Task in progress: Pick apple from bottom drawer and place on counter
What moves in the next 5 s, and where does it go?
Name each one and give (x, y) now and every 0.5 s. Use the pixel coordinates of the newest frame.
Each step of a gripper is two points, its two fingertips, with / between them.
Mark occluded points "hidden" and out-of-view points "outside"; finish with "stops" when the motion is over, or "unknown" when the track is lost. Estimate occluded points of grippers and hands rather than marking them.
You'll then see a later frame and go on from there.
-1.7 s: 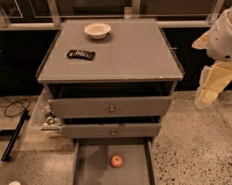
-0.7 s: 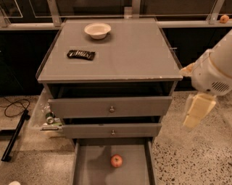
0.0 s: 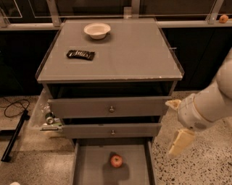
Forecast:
robot gripper with yellow fingers: (165, 103)/(171, 156) (159, 115)/(163, 162) (153, 122)/(156, 165) (149, 126)/(151, 165) (147, 126)/(150, 165) (144, 127)/(145, 164) (142, 127)/(142, 163) (140, 129)/(140, 165) (138, 135)/(137, 170) (136, 140)/(134, 174) (132, 143)/(131, 175)

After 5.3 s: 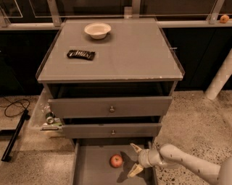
red apple: (116, 161) (116, 161) (116, 161) (116, 161) (116, 161) (116, 162) (116, 162) (116, 162) (119, 162) (124, 162) (132, 159)
robot gripper with yellow fingers: (130, 144)/(129, 176) (127, 146)/(124, 177) (123, 148)/(120, 179) (120, 149)/(117, 179) (119, 148)/(116, 177) (117, 151)/(115, 173) (116, 154)/(113, 169) (116, 154)/(114, 169) (118, 154)/(116, 170) (123, 154)/(122, 171) (132, 150)/(130, 169)

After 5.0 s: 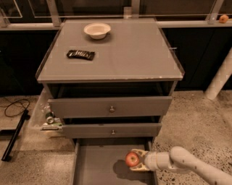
red apple: (132, 159) (142, 152) (145, 150) (148, 145) (152, 132) (154, 115) (153, 100) (149, 96) (147, 94) (146, 94) (147, 92)
robot gripper with yellow fingers: (132, 150)/(130, 169) (141, 142)/(139, 162) (144, 139)/(142, 159) (146, 135)/(145, 156) (150, 121)/(149, 142) (152, 103)/(151, 126) (150, 88)/(150, 112) (146, 82)/(147, 109) (144, 80)/(145, 107) (143, 81)/(144, 106) (144, 79)/(145, 104)

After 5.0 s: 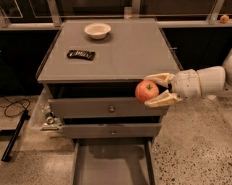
red apple: (147, 92) (143, 82) (140, 75) (135, 54) (136, 43) (137, 40) (133, 44) (133, 45) (132, 46) stops
robot gripper with yellow fingers: (144, 79)/(145, 104) (141, 69)/(141, 93) (138, 62)/(138, 85) (133, 42)/(132, 63) (137, 32)/(132, 51) (138, 30)/(131, 46) (134, 35)/(127, 49) (134, 37)/(126, 50) (134, 38)/(125, 51) stops

